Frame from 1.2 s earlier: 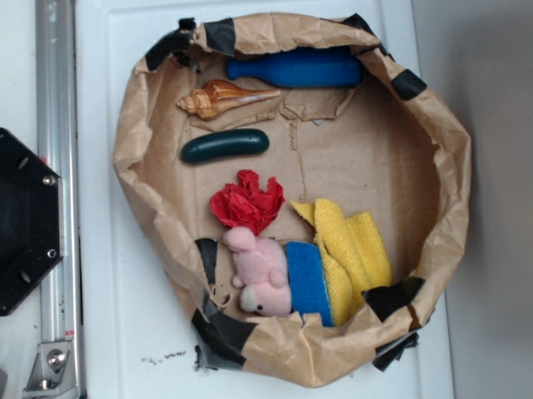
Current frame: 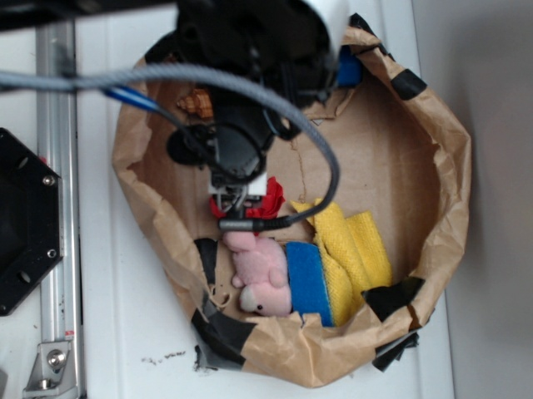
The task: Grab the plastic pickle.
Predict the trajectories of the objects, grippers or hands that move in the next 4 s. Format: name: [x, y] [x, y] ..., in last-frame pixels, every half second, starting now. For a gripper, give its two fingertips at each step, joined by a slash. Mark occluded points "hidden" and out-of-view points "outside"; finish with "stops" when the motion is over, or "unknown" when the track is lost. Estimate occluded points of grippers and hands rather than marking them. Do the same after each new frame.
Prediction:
crumpled red paper: [247, 203] [247, 203] [247, 204] [248, 206] [258, 206] stops
black robot gripper: [242, 112]/[240, 166] [243, 131]/[227, 177] [238, 127]/[222, 169] [240, 131]/[223, 174] [244, 130]/[230, 170] [244, 132]/[233, 165] [237, 134]/[227, 160] [233, 126]/[226, 155] [252, 108]/[249, 141]

